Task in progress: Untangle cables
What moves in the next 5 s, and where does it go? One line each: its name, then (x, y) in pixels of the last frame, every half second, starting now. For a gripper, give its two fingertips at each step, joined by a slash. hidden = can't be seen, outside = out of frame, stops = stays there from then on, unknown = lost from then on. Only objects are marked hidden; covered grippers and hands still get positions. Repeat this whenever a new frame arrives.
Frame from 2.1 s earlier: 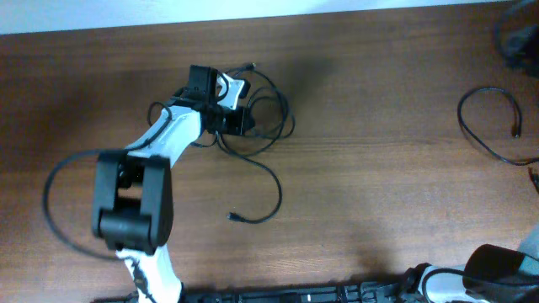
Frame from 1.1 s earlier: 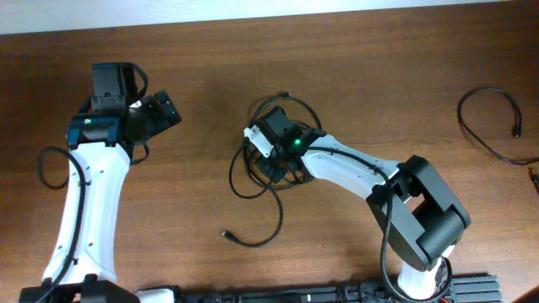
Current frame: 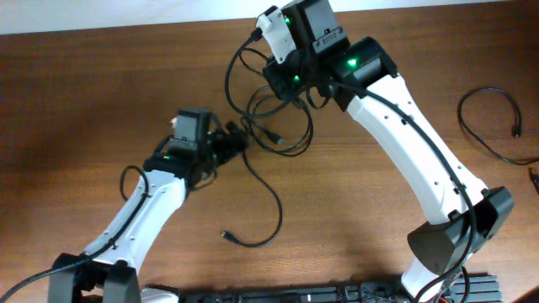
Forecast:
black cable with thick plug: (268, 167) (263, 165) (254, 169) (248, 173) (247, 171) (238, 169) (234, 178) (233, 180) (233, 180) (233, 180) (245, 179)
black cable with gold tips: (277, 117) (277, 112) (308, 117) (330, 130) (321, 137) (333, 86) (322, 116) (318, 126) (318, 124) (318, 122) (409, 51)
robot's left gripper: (220, 157)/(249, 137) (252, 147)/(252, 147) (138, 153)/(138, 153) (214, 142)/(214, 142) (214, 145)/(215, 145) (188, 175)/(188, 175) (169, 187)/(174, 183) (170, 186)/(175, 182) (169, 186)/(176, 181) (169, 184)/(176, 179) (161, 185)/(168, 181)
robot's right gripper: (270, 69)/(270, 68) (281, 78)/(281, 78) (478, 39)/(478, 39) (317, 89)/(333, 86) (296, 116)/(304, 121) outside (338, 76)/(338, 76) (314, 124)/(316, 123) (304, 146)/(346, 129) (309, 143)/(324, 137) (404, 31)/(404, 31)

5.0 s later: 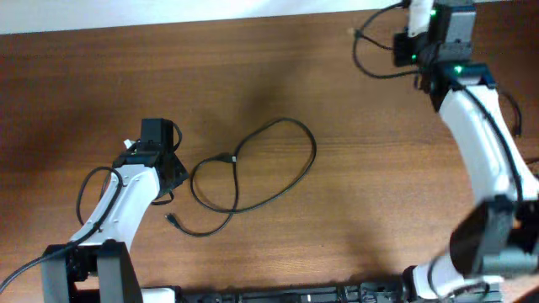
black cable with thick plug: (245, 179) (245, 179) (245, 179) (238, 174) (281, 118) (318, 74) (319, 79) (323, 71) (310, 77) (296, 83) (291, 85)
black cable with gold tips: (409, 51) (420, 55) stops
robot's left gripper: (161, 185)/(168, 181) (154, 189)/(175, 176) (149, 191)/(186, 173) (116, 199)/(146, 168) stops
robot's right gripper: (404, 31)/(404, 31) (407, 58)/(446, 48) (249, 164)/(286, 167) (225, 208)/(248, 223) (320, 107)/(321, 107) (369, 62)/(403, 57) (300, 147)/(316, 143) (334, 109)/(334, 109) (384, 76)/(397, 81) (333, 91)/(351, 90) (340, 121)/(360, 113)

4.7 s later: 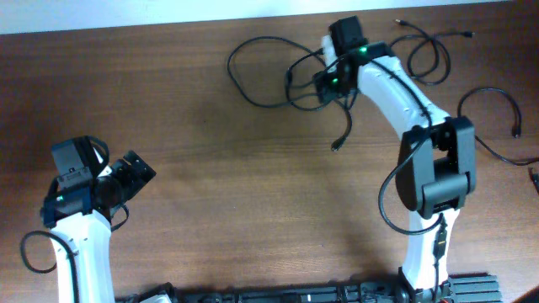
black cable with thick plug: (291, 85) (291, 84) (336, 65) (323, 69) stops
robot's right gripper: (321, 92)/(343, 86) (347, 118)/(347, 118) outside (326, 49)/(369, 28) (400, 114)/(446, 117) (394, 145)/(438, 146) (394, 164)/(439, 160) (398, 177)/(449, 168) (387, 162)/(434, 153) (378, 165)/(421, 158) (379, 166)/(421, 159)

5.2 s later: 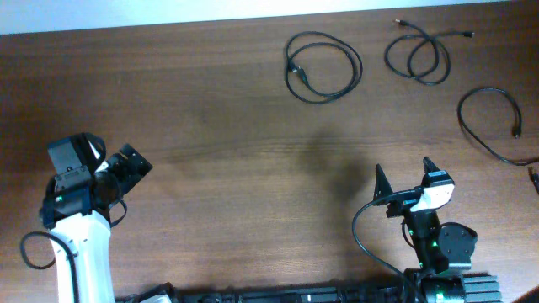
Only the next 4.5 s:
robot's left gripper: (113, 193)/(143, 162) (124, 170)/(165, 160) (134, 167)/(178, 164) (134, 222)/(195, 241) (156, 244)/(207, 259) (119, 199)/(173, 197) (135, 180)/(181, 178) stops

